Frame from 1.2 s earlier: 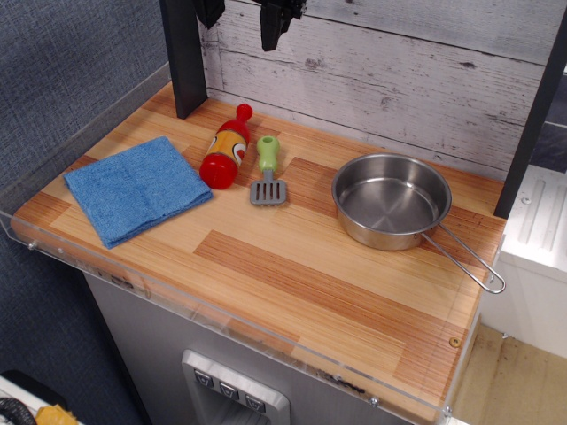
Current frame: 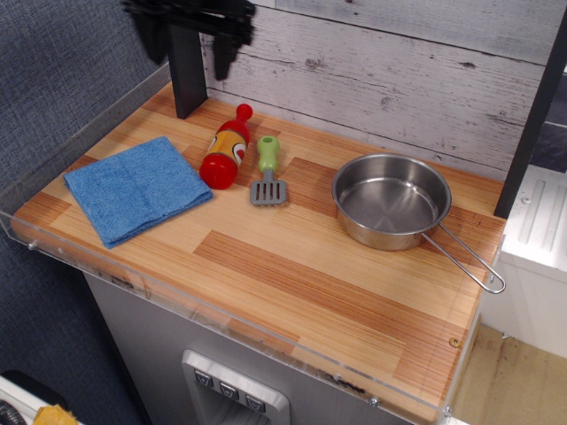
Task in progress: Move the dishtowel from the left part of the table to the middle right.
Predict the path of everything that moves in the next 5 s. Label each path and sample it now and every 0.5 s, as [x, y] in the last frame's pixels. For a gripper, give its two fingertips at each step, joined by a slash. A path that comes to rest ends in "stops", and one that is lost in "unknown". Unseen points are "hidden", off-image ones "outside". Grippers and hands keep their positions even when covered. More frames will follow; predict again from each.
blue dishtowel: [137, 189] [137, 189] [137, 189] [137, 189] [137, 189] [141, 193] [156, 199] [178, 207] [215, 225] [260, 253] [274, 262]
red sauce bottle: [227, 151] [227, 151] [227, 151] [227, 151] [227, 151] [227, 151] [232, 151] [243, 153] [271, 162] [291, 170] [289, 170]
grey spatula with green handle: [268, 172] [268, 172] [268, 172] [268, 172] [268, 172] [268, 172] [268, 172] [276, 172] [295, 170] [308, 167] hidden
black robot gripper: [156, 62]/[221, 79] [104, 110]/[172, 121] [68, 147]/[136, 154] [66, 163]/[131, 168] [74, 175]/[133, 181] [105, 181]/[160, 188] [123, 190]/[178, 196] [145, 197]/[200, 205] [182, 214]/[237, 226] [227, 238]/[282, 256] [241, 242]/[296, 264]

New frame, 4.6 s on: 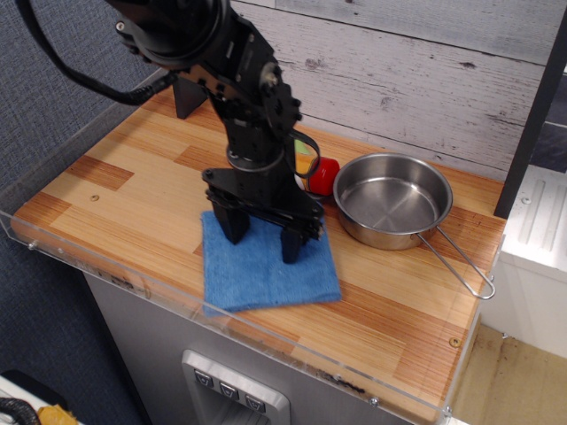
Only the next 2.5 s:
black robot gripper: [235, 243]/[290, 262] [243, 242]/[298, 264] [253, 197]/[308, 222] [249, 122]/[305, 152] [246, 101]/[303, 134] [246, 99]/[303, 132]

